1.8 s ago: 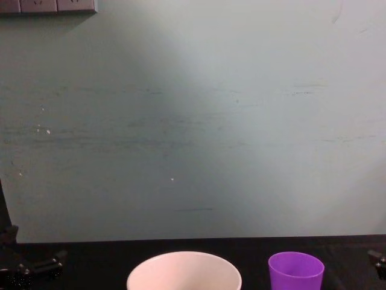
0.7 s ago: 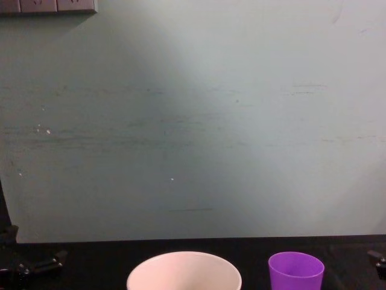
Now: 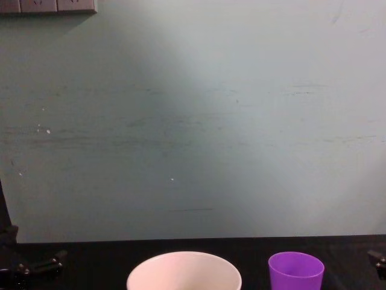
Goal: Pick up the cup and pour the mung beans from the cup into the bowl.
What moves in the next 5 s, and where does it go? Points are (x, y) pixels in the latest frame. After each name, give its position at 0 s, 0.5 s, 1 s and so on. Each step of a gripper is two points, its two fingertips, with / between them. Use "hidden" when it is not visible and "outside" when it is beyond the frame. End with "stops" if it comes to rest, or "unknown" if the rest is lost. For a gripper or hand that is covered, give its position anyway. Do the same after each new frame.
purple plastic cup: (295, 288) (295, 288) (295, 288) (290, 287) (287, 286) (286, 286) (287, 286) (287, 281) (288, 262) (291, 245) (293, 244)
robot's right gripper: (368, 258)/outside (369, 284)/outside outside/(362, 271) outside/(325, 267) outside/(306, 269) outside/(298, 269) outside/(296, 270) (260, 285)/(289, 269) (261, 253)/(290, 239) (265, 238)/(293, 224) (266, 238)/(294, 224)

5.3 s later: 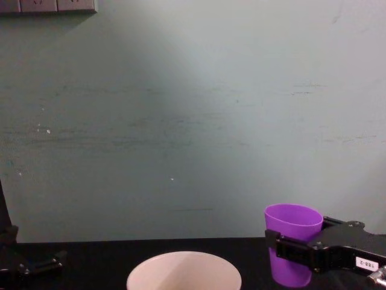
purple plastic cup: (293, 244) (293, 244) (293, 244) (293, 244) (293, 244) (293, 244) (293, 244) (293, 244) (293, 244) (289, 242) (273, 233)
robot's right gripper: (265, 238)/(294, 224) (265, 238)/(293, 224) (265, 238)/(293, 224) (265, 238)/(293, 224) (265, 238)/(293, 224) (265, 238)/(293, 224) (265, 238)/(293, 224) (265, 238)/(293, 224) (265, 238)/(293, 224) (264, 241)/(292, 225) (252, 240)/(278, 213)

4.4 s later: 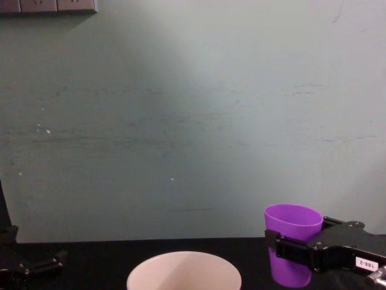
purple plastic cup: (293, 244) (276, 235) (260, 226) (244, 213) (228, 217) (220, 228) (217, 231) (214, 231) (212, 231) stops
mung beans: hidden hidden hidden hidden hidden hidden (200, 256) hidden hidden hidden (193, 282)
robot's right gripper: (265, 238)/(293, 224) (254, 243)/(281, 217) (242, 243)/(259, 205) (230, 236)/(238, 194) (216, 241)/(216, 197) (211, 253)/(203, 210) (212, 255)/(200, 212) (210, 255)/(195, 213) (208, 254)/(193, 213) stops

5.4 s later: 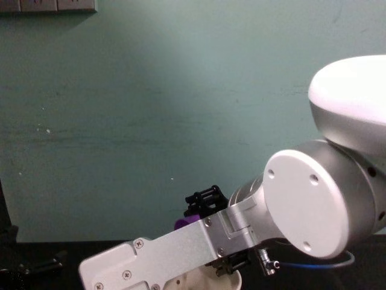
purple plastic cup: (209, 231) (208, 230) (210, 228) (211, 226) (226, 212) (261, 197) (278, 226) (291, 259) (293, 274) (292, 283) (291, 285)
robot's right gripper: (209, 256)/(191, 215) (210, 254)/(190, 214) (212, 254)/(189, 215) (214, 250)/(190, 212) (211, 235)/(204, 191) (241, 214)/(259, 176) (256, 228)/(281, 205) (265, 254)/(289, 240) (269, 269)/(292, 256) (265, 278)/(290, 262) (263, 254)/(296, 233)

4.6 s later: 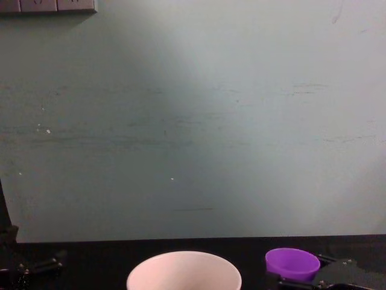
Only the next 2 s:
robot's right gripper: (264, 279)/(291, 262) (264, 250)/(297, 229) (308, 219)/(348, 203) (342, 256)/outside (340, 262)/(384, 247)

